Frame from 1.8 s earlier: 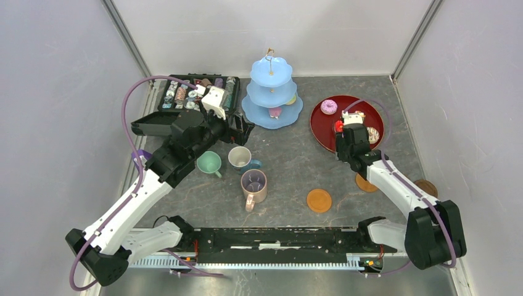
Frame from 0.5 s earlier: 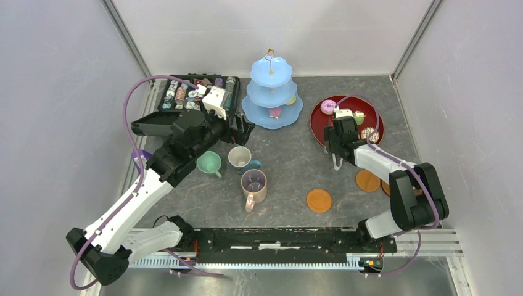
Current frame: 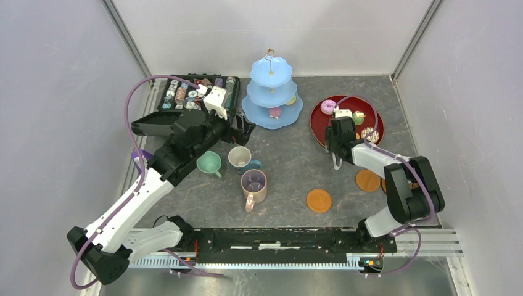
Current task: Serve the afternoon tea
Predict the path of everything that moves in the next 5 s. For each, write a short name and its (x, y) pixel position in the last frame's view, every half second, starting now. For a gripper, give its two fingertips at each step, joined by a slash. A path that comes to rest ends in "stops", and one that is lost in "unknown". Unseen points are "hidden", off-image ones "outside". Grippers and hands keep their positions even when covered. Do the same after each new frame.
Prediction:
red donut: hidden hidden (308, 122) (273, 122) (256, 110) stops
metal tongs: (336, 146) (338, 145) (315, 143) (284, 141) (264, 128) (264, 125) (265, 123) (265, 122) (265, 122) (265, 123) (267, 125)
robot's right gripper: (331, 146)/(345, 145) (337, 146)/(343, 145) (320, 143)/(328, 140) (275, 145)/(282, 140) (263, 129)/(271, 125) (265, 125)/(273, 121) (263, 123)/(272, 119) (261, 122)/(272, 117) (260, 122)/(272, 116) (260, 123)/(274, 117) (265, 130)/(278, 123)

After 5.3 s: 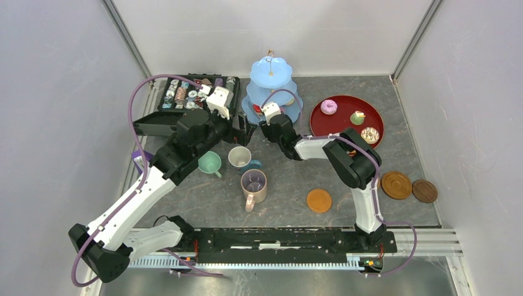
robot's left gripper: (233, 116)/(256, 125) (233, 116)/(256, 125) (234, 117)/(256, 125) (234, 117)/(257, 126) (234, 117)/(257, 126) (234, 117)/(257, 126) (234, 117)/(257, 126) (238, 96)/(262, 103) (241, 96)/(265, 103) (240, 102)/(263, 110) (240, 102)/(264, 110)
robot's right gripper: (267, 131)/(278, 125) (269, 129)/(279, 124) (265, 129)/(278, 122) (267, 128)/(275, 123) (270, 129)/(278, 124) (264, 128)/(272, 123) (259, 125)/(273, 118) (268, 123)/(279, 120) (270, 127)/(277, 125) (273, 125)/(273, 125) (276, 123)/(276, 123)

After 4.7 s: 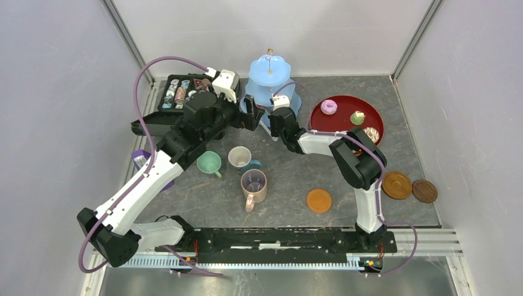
metal tongs: (267, 123) (274, 128) (296, 142) (325, 147) (337, 148) (334, 149) (334, 149) (335, 146) (335, 143) (336, 142) (334, 135)
robot's left gripper: (240, 102)/(263, 110) (241, 103)/(264, 110) (241, 103)/(264, 111) (241, 103)/(264, 111) (241, 103)/(264, 111) (244, 104)/(266, 112) (247, 113)/(270, 121) (244, 117)/(266, 126) (244, 125)/(266, 136) stops
robot's right gripper: (273, 124)/(273, 124) (280, 129)/(280, 129) (298, 146)/(298, 146) (345, 148)/(345, 148) (344, 155)/(344, 155) (332, 146)/(347, 146) (327, 148)/(344, 145) (333, 147)/(343, 146) (331, 144)/(346, 143) (333, 143)/(343, 143) (331, 135)/(342, 133)

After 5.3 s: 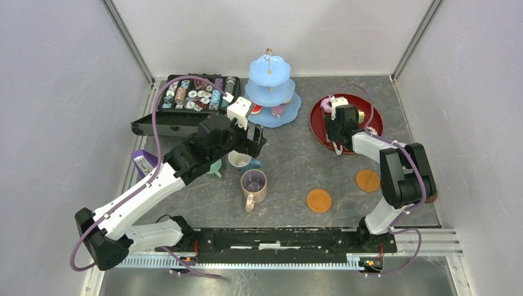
pink donut: (328, 105) (329, 104) (331, 103) (331, 105) (318, 102) (295, 107) (290, 107) (285, 108) stops
metal tongs: (333, 131) (334, 126) (335, 125) (336, 126) (326, 125) (307, 126) (302, 125) (298, 126) (297, 126) (298, 131) (299, 131)
robot's right gripper: (330, 134)/(341, 132) (330, 130)/(341, 127) (331, 129)/(342, 127) (335, 130)/(346, 128) (323, 129)/(332, 126) (305, 129)/(314, 125) (298, 130)/(307, 126) (295, 131)/(303, 126) (294, 132)/(303, 127) (293, 132)/(303, 127) (296, 138)/(306, 132)

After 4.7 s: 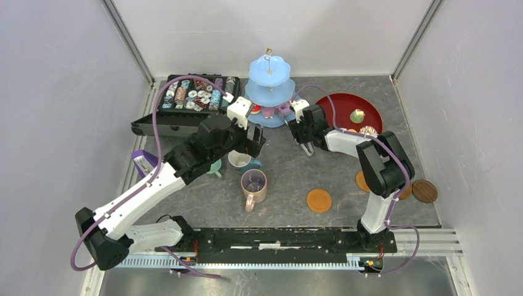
small green cake: (358, 116) (358, 116) (358, 116) (358, 116) hidden hidden hidden (317, 99) (301, 81) hidden hidden
metal tongs: (298, 133) (300, 129) (316, 129) (345, 127) (362, 123) (362, 121) (357, 120) (329, 115) (312, 98) (298, 93) (293, 93)
robot's left gripper: (242, 128)/(265, 139) (242, 128)/(265, 139) (243, 128)/(265, 140) (241, 125)/(263, 137) (238, 133)/(260, 145) (238, 132)/(260, 144) (237, 133)/(260, 144) (235, 131)/(258, 142) (231, 130)/(254, 139) stops
robot's right gripper: (295, 137)/(305, 131) (296, 134)/(306, 129) (307, 134)/(317, 129) (348, 132)/(361, 131) (360, 127)/(373, 128) (357, 128)/(368, 129) (356, 127)/(366, 127) (327, 118)/(335, 117) (306, 97)/(314, 96) (296, 96)/(303, 95) (290, 92)/(297, 91)

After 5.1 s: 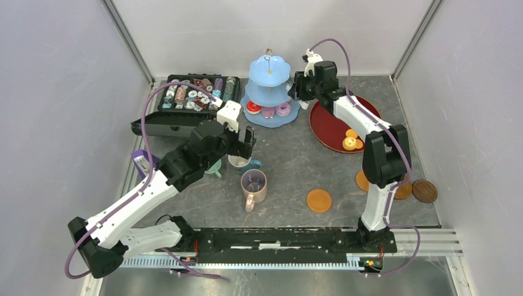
white striped donut: hidden hidden hidden hidden (368, 134) (368, 134) hidden hidden hidden (322, 105) (294, 88)
metal tongs: (292, 92) (289, 92) (294, 94) (315, 106) (356, 128) (372, 137) (370, 138) (369, 139) (364, 138) (332, 123) (306, 105)
robot's right gripper: (289, 93)/(297, 92) (287, 95)/(296, 93) (291, 96)/(300, 94) (311, 115)/(320, 113) (364, 135)/(376, 135) (369, 143)/(382, 143) (365, 144)/(380, 144) (364, 147)/(379, 147) (364, 145)/(376, 145) (323, 125)/(334, 122) (301, 108)/(311, 104)

